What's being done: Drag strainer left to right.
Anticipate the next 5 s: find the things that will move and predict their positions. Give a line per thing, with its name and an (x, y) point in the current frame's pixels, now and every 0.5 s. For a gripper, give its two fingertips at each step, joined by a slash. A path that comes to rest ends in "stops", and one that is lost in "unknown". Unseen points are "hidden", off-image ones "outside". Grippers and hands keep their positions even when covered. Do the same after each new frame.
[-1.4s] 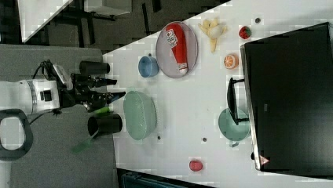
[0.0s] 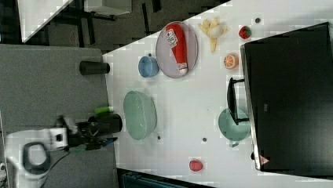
green oval strainer: (140, 115) (140, 115) (140, 115) (141, 115) (143, 115) (147, 115) (156, 114) (165, 112) (175, 111) (186, 110) (193, 110)
black robot gripper: (111, 126)/(117, 139) (124, 120)/(130, 137) (140, 113)/(143, 130) (145, 109)/(147, 128) (147, 106)/(149, 126) (150, 104)/(153, 126) (160, 101)/(162, 124) (171, 99)/(173, 123) (183, 98)/(185, 122) (195, 96)/(197, 121) (203, 96)/(205, 121)

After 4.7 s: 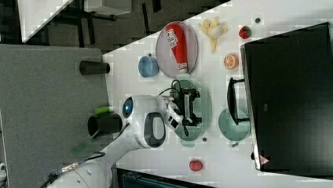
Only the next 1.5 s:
green oval strainer: (190, 110) (195, 110) (200, 110) (202, 110)
black robot gripper: (200, 96)/(202, 121) (206, 96)/(208, 120) (212, 96)/(214, 120) (215, 97)/(218, 119)

